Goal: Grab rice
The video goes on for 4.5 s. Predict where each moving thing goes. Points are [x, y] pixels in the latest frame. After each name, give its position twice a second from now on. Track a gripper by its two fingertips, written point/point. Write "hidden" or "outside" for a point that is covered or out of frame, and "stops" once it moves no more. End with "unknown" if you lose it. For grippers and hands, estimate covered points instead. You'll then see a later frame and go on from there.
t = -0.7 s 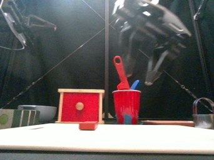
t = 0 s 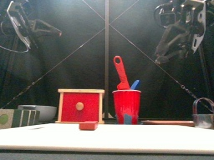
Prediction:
left gripper: [61, 32]/[60, 35] [62, 33]/[61, 36] [63, 33]/[62, 37] [64, 39]/[62, 45] [65, 51]/[60, 63] [55, 73]/[47, 81] [46, 95]/[33, 98] [45, 104]/[31, 106] [46, 110]/[33, 112] [46, 114]/[34, 115]
right gripper: [155, 55]/[156, 63] [154, 57]/[155, 64] [152, 59]/[153, 64] [151, 61]/[152, 66] [152, 62]/[154, 68] [154, 67]/[155, 71] [155, 71]/[157, 75] [156, 73]/[157, 77] [157, 74]/[158, 78] [157, 75]/[159, 79]

